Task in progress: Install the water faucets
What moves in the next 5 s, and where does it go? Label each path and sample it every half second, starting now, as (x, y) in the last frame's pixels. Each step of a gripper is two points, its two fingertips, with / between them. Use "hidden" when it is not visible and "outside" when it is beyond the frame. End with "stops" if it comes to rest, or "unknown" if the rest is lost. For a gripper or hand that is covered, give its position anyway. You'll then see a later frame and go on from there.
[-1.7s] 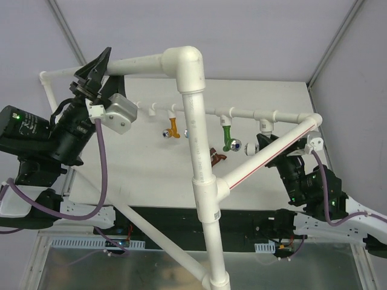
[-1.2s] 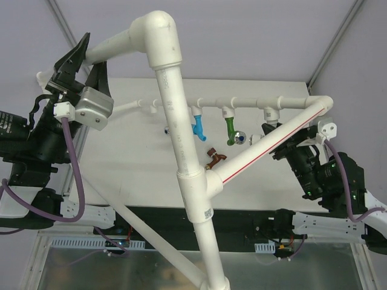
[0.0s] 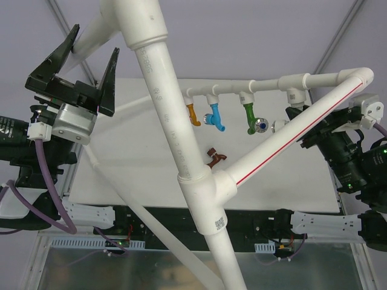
white pipe frame with colored faucets: (184, 127) (190, 127) (199, 124) (203, 124) (204, 123) (206, 121) (209, 118) (217, 115) (209, 106) (210, 99) (211, 91)
robot's left gripper: (89, 29)/(123, 49) (70, 51)/(107, 76) (86, 96)/(108, 124) (129, 158)/(131, 187) (149, 174)/(146, 204) (152, 187)/(144, 216) (167, 193)/(165, 205) (172, 189)/(170, 199) (187, 159)/(188, 170) (179, 153)/(181, 164) (175, 139)/(178, 151)
robot's right gripper: (289, 106)/(296, 103) (291, 106)/(298, 104) (297, 106)/(305, 104) (298, 105)/(306, 103) (299, 106)/(307, 105) (300, 108)/(307, 107) (302, 108)/(309, 107) (308, 106)/(319, 104) (314, 112)/(330, 105) (313, 112)/(328, 106) (299, 75)/(315, 70)

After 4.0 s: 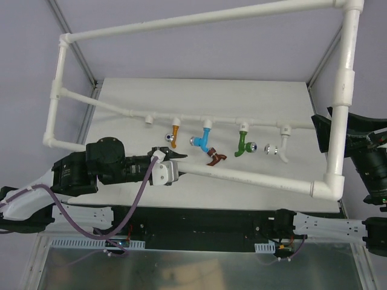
white pipe frame with colored faucets: (209, 106) (210, 98) (211, 91) (213, 84) (223, 79) (233, 75) (238, 72) (236, 72) (233, 72) (230, 72) (223, 73)
robot's left gripper: (187, 158)/(188, 169) (179, 152)/(181, 164) (174, 138)/(178, 150) (185, 117)/(191, 131) (196, 106)/(203, 120) (211, 103)/(218, 117) (207, 95)/(216, 111) (202, 93)/(211, 109) (194, 92)/(203, 108) (184, 92)/(194, 108) (161, 97)/(171, 112)
robot's right gripper: (314, 113)/(329, 106) (313, 111)/(328, 106) (298, 72)/(313, 67) (230, 37)/(243, 28) (227, 26)/(241, 19) (190, 76)/(206, 66) (232, 91)/(248, 90) (234, 114)/(255, 121) (250, 97)/(268, 110) (257, 85)/(268, 97) (251, 75)/(260, 80)

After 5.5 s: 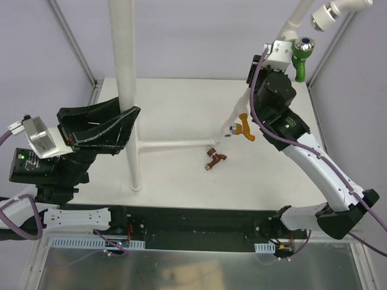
white pipe frame with colored faucets: (193, 79) (206, 81) (209, 82) (188, 83) (168, 85) (167, 85) (199, 104) (238, 130) (251, 159) (228, 180) (222, 180)
brown faucet: (215, 159) (217, 166) (218, 167) (218, 167) (218, 167) (218, 167) (218, 167) (218, 167) (185, 180) (137, 197) (131, 201)
robot's left gripper: (125, 93)/(133, 103) (91, 113)/(92, 114) (113, 125)/(116, 130) (119, 128)/(123, 134) (121, 132)/(127, 139) (137, 140)/(143, 145) (174, 157)/(180, 160) (142, 144)/(150, 146) (149, 140)/(159, 144) (163, 141)/(174, 145) (159, 142)/(171, 147)
robot's right gripper: (260, 61)/(271, 63) (267, 64)/(279, 64) (261, 69)/(281, 69) (249, 70)/(270, 69) (234, 81)/(255, 75) (199, 114)/(216, 103) (201, 165)/(215, 158) (226, 143)/(247, 138) (289, 75)/(320, 72) (272, 83)/(306, 76) (264, 96)/(297, 87)

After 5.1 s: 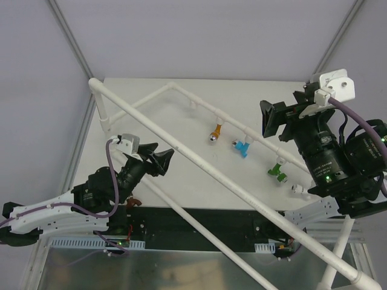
white pipe frame with colored faucets: (221, 180) (222, 179) (222, 179) (222, 179) (222, 179) (222, 179) (223, 179) (227, 177) (234, 174) (250, 164) (251, 152)
robot's left gripper: (158, 143)/(173, 149) (168, 151)/(188, 160) (170, 153)/(191, 163) (172, 165)/(189, 184) (199, 201)/(203, 229) (239, 194)/(241, 228) (270, 179)/(263, 208) (288, 178)/(278, 200) (288, 171)/(281, 183) (297, 162)/(289, 173) (289, 112)/(289, 125)
robot's right gripper: (264, 99)/(296, 91) (265, 111)/(293, 106) (224, 97)/(248, 94) (225, 122)/(240, 125) (224, 125)/(237, 131) (219, 138)/(232, 145) (217, 142)/(230, 147) (214, 146)/(227, 151) (213, 149)/(227, 154) (212, 150)/(225, 155) (210, 157)/(224, 160)

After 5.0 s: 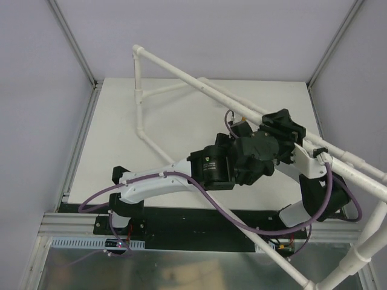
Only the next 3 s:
white pipe frame with colored faucets: (251, 151) (237, 157) (229, 157) (223, 154) (220, 152) (222, 148) (226, 144)
robot's left gripper: (286, 109)/(287, 122) (253, 89)/(258, 104) (241, 85)/(247, 99) (238, 83)/(244, 98) (233, 81)/(239, 95) (232, 83)/(238, 98) (208, 68)/(218, 84)
robot's right gripper: (211, 157)/(225, 160) (228, 152)/(243, 157) (249, 129)/(262, 141) (260, 126)/(266, 141) (256, 113)/(261, 129) (259, 105)/(261, 120) (266, 85)/(265, 102)

